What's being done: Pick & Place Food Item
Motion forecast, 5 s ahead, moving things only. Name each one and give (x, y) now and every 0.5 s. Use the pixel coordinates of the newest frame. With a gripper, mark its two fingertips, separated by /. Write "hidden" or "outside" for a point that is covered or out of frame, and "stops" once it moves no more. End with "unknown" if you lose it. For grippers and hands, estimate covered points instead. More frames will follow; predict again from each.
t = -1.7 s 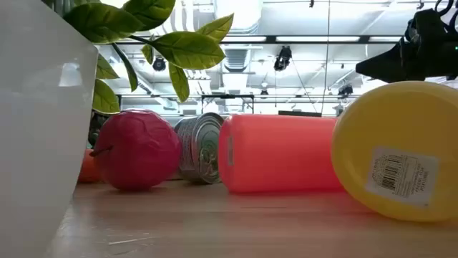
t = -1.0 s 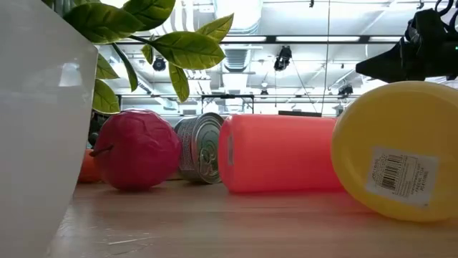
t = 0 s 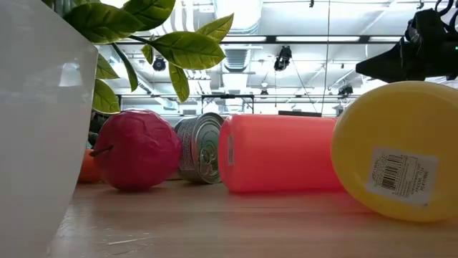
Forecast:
robot's right gripper: (356, 68)/(356, 70) (359, 45)/(358, 48) outside (352, 10)/(351, 13) (326, 10)/(325, 12) (309, 51)/(309, 52) (306, 106)/(305, 105) (300, 121)/(298, 118) (305, 90)/(304, 89) (330, 101)/(329, 100) (327, 92)/(327, 92)

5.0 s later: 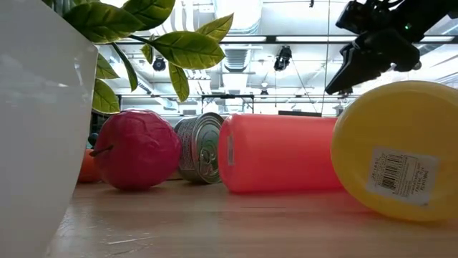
robot's right gripper: (327, 92)/(327, 92) (331, 96)/(329, 97) (329, 95)/(332, 96) (345, 104)/(345, 107) (350, 120)/(348, 122) (347, 132)/(346, 132) (344, 129)/(343, 133) (343, 145)/(346, 147) (336, 154)/(340, 153) (333, 155)/(336, 152) (333, 156)/(335, 153)

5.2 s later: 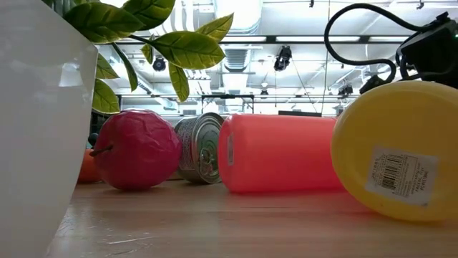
magenta plastic bottle: hidden hidden (305, 132) (321, 122) (367, 113) (394, 113) (406, 115) stops
robot's right gripper: (333, 155)/(335, 153) (325, 141)/(329, 141) (337, 120)/(340, 119) (347, 92)/(349, 96) (384, 68)/(385, 74) (412, 60)/(412, 70) (410, 68)/(412, 77) (406, 73)/(407, 81) (405, 74)/(407, 81) (402, 75)/(404, 83) (391, 69)/(392, 80)

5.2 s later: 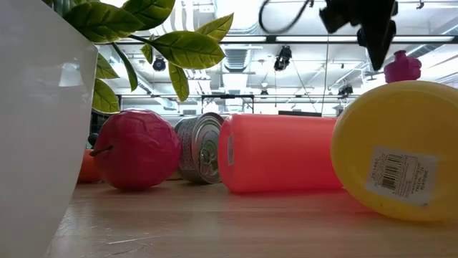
magenta plastic bottle: (403, 116) (403, 116) (403, 116) (403, 116) (403, 116) (403, 116) (403, 116) (403, 116) (391, 93) (380, 71) (371, 59)
robot's right gripper: (376, 54)/(378, 68) (398, 33)/(399, 52) (394, 50)/(396, 64) (397, 61)/(400, 72) (399, 76)/(402, 85) (399, 76)/(401, 85) (401, 77)/(402, 85) (402, 78)/(403, 84) (402, 78)/(403, 83) (396, 46)/(399, 54) (368, 11)/(374, 21)

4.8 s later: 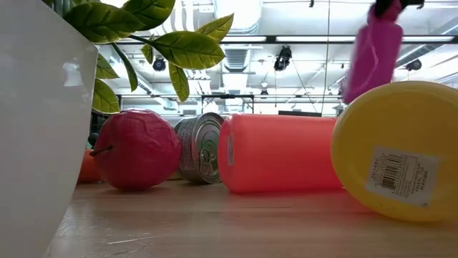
magenta plastic bottle: (373, 57) (367, 60) (362, 63) (359, 72) (360, 87) (353, 95) (349, 104) (346, 112) (343, 117) (343, 121) (343, 122)
robot's right gripper: (377, 16)/(381, 27) (359, 22)/(368, 28) (359, 34)/(370, 36) (360, 39)/(370, 41) (351, 55)/(363, 56) (348, 73)/(360, 74) (341, 86)/(353, 86) (338, 95)/(351, 95) (337, 105)/(350, 105) (335, 111)/(348, 112) (338, 111)/(351, 112)

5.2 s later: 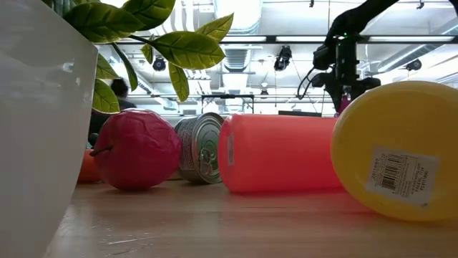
robot's right gripper: (338, 111)/(351, 112) (335, 111)/(350, 112) (334, 111)/(350, 112) (337, 108)/(353, 109) (335, 102)/(351, 104) (338, 104)/(354, 104) (334, 88)/(349, 90) (312, 28)/(324, 34) (305, 18)/(314, 28) (309, 65)/(313, 76) (318, 108)/(320, 113)

